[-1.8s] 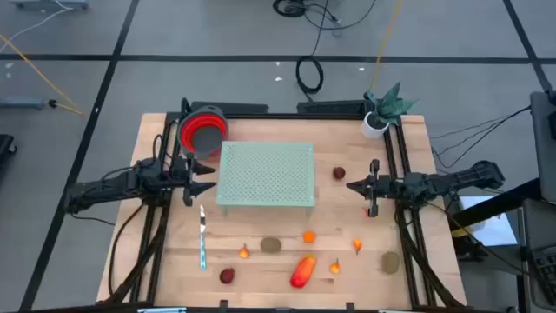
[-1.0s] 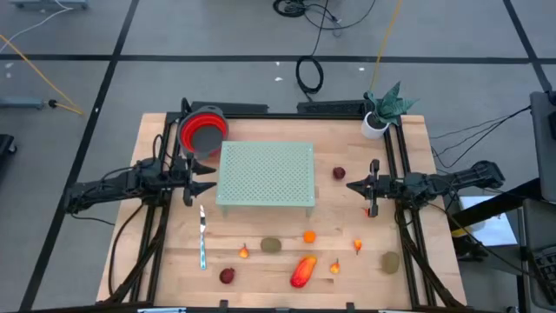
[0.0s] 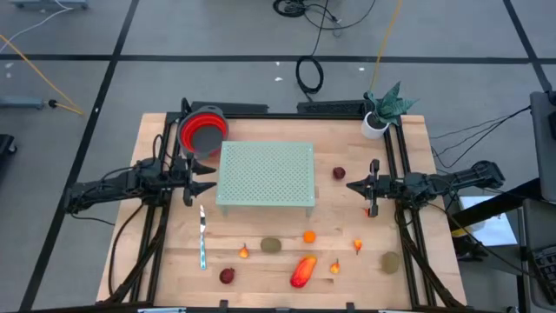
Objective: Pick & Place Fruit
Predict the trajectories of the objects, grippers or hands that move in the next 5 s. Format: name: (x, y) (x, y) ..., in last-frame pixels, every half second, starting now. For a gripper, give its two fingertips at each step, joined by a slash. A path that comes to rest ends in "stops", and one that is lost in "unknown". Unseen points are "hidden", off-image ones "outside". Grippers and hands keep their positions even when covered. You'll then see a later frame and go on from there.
robot's left gripper: (217, 171)/(217, 184) (217, 171)/(216, 184) (217, 171)/(217, 184) (216, 166)/(216, 179) (198, 139)/(201, 152) (216, 121)/(223, 133) (201, 96)/(213, 103) (182, 93)/(196, 97) (182, 93)/(195, 94) (185, 103)/(198, 101) (185, 110)/(198, 107)

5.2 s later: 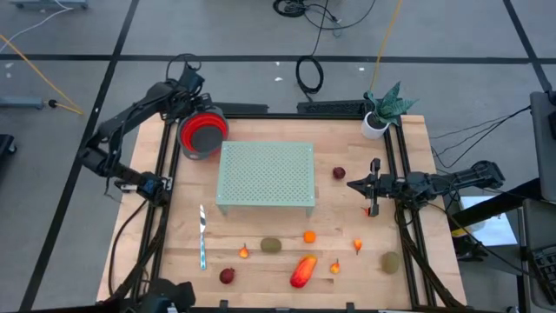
red and gray colander: (202, 133) (202, 133) (202, 133) (203, 133) (204, 133) (205, 132) (199, 124) (193, 116) (187, 109) (203, 107) (220, 105)
robot's left gripper: (185, 111)/(198, 108) (184, 132)/(197, 129) (175, 139)/(188, 136) (175, 146)/(188, 142) (179, 147)/(191, 143) (182, 146)/(186, 145) (184, 143)/(184, 143) (177, 130)/(177, 130) (169, 120)/(169, 120) (188, 106)/(188, 106) (205, 106)/(205, 106)
robot's right gripper: (346, 185)/(346, 185) (346, 185)/(346, 185) (346, 185)/(346, 185) (346, 185)/(346, 185) (346, 185)/(346, 185) (346, 185)/(346, 185) (346, 185)/(346, 185) (346, 185)/(346, 185) (346, 185)/(346, 185) (347, 185)/(347, 184) (356, 167)/(356, 167)

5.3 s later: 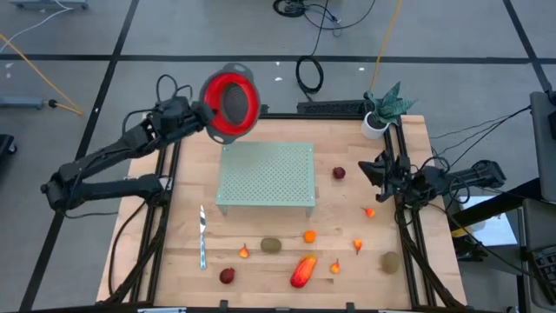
red and gray colander: (230, 103) (249, 112) (268, 121) (282, 126) (289, 127) (293, 129) (296, 131) (297, 133) (299, 135) (302, 140) (308, 140)
robot's left gripper: (217, 109)/(217, 109) (245, 120)/(245, 120) (253, 118)/(253, 118) (260, 115)/(260, 115) (265, 114)/(265, 114) (268, 116)/(268, 116) (274, 124)/(274, 124) (279, 133)/(279, 133) (281, 139)/(281, 139) (282, 142)/(282, 142) (288, 144)/(288, 144)
robot's right gripper: (357, 164)/(357, 164) (347, 167)/(347, 167) (327, 166)/(327, 166) (310, 161)/(310, 161) (306, 147)/(306, 147) (314, 137)/(314, 137) (319, 131)/(319, 131) (319, 126)/(319, 126) (320, 120)/(320, 120) (308, 127)/(308, 127) (311, 125)/(311, 125)

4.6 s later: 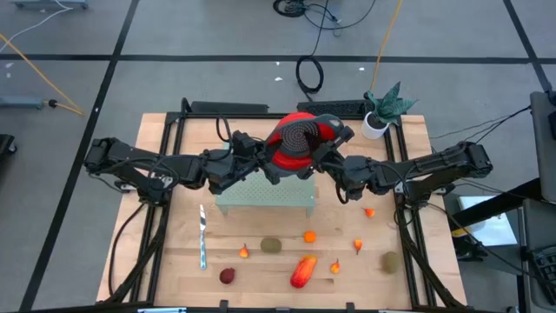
red and gray colander: (303, 141) (309, 139) (310, 138) (308, 138) (310, 144) (311, 145) (307, 136) (289, 120) (273, 126) (268, 143) (265, 158)
robot's left gripper: (283, 143)/(283, 143) (292, 147)/(292, 147) (294, 152)/(294, 152) (291, 149)/(291, 149) (290, 140)/(290, 140) (292, 139)/(292, 139) (285, 123)/(285, 123) (263, 106)/(263, 106) (250, 120)/(250, 120) (249, 138)/(249, 138) (247, 156)/(247, 156)
robot's right gripper: (307, 127)/(307, 127) (312, 124)/(312, 124) (313, 119)/(313, 119) (314, 120)/(314, 120) (318, 135)/(318, 135) (322, 143)/(322, 143) (325, 148)/(325, 148) (324, 152)/(324, 152) (325, 165)/(325, 165) (328, 181)/(328, 181) (339, 198)/(339, 198)

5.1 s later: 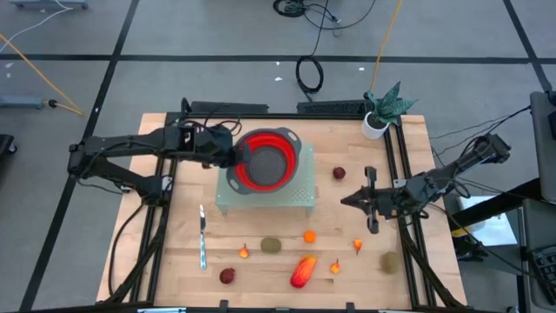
red and gray colander: (264, 161) (249, 161) (244, 165) (247, 169) (243, 166) (240, 160) (242, 162) stops
robot's left gripper: (246, 160)/(246, 160) (226, 160)/(226, 160) (223, 162)/(223, 162) (228, 164)/(228, 164) (221, 158)/(221, 158) (227, 158)/(227, 158) (223, 162)/(223, 162) (228, 164)/(228, 164) stops

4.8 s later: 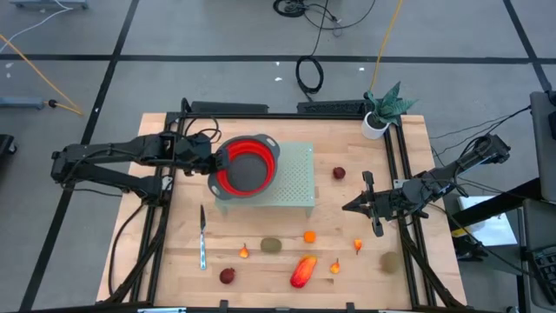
robot's left gripper: (227, 166)/(227, 166) (225, 166)/(226, 166) (222, 166)/(228, 165) (219, 163)/(229, 161) (206, 144)/(214, 141) (204, 139)/(207, 139) (200, 139)/(200, 139) (199, 145)/(199, 145) (203, 159)/(203, 159) (213, 192)/(213, 192) (215, 237)/(215, 237)
robot's right gripper: (342, 208)/(342, 208) (342, 208)/(342, 208) (342, 208)/(342, 208) (342, 208)/(342, 208) (342, 208)/(342, 208) (342, 207)/(342, 207) (341, 191)/(341, 191) (350, 166)/(350, 166) (352, 163)/(352, 163) stops

